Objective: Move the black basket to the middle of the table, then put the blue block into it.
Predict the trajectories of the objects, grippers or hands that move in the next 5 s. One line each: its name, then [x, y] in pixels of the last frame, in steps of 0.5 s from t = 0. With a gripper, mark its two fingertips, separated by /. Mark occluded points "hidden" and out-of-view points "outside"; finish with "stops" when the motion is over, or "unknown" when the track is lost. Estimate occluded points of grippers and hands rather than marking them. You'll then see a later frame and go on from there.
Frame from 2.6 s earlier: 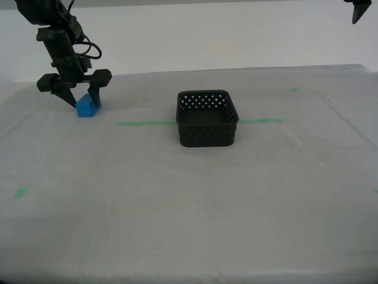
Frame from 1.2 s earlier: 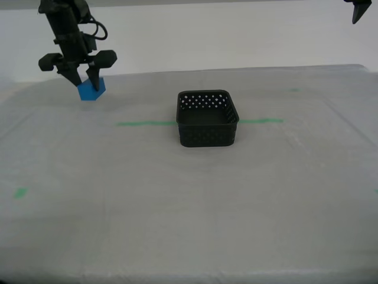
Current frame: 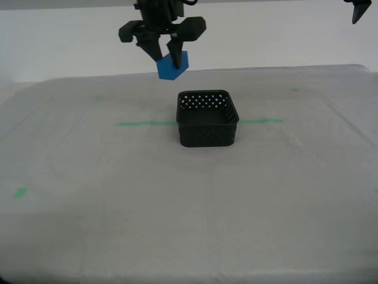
blue block: [172, 65] [183, 79] [194, 93] [207, 113] [211, 119] stops
left gripper: [161, 66]/[178, 69] [171, 70]/[189, 73] [180, 75]/[200, 77] [181, 77]/[208, 78] [181, 77]/[212, 78] [178, 77]/[210, 79] [177, 72]/[208, 73] [170, 52]/[202, 53] [154, 38]/[185, 39] [134, 29]/[166, 31] [125, 35]/[157, 37]

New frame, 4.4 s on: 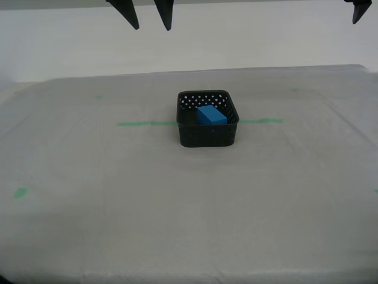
left gripper: [137, 29]/[168, 30] [126, 34]/[158, 36] [102, 44]/[135, 45] [84, 52]/[118, 53] stops

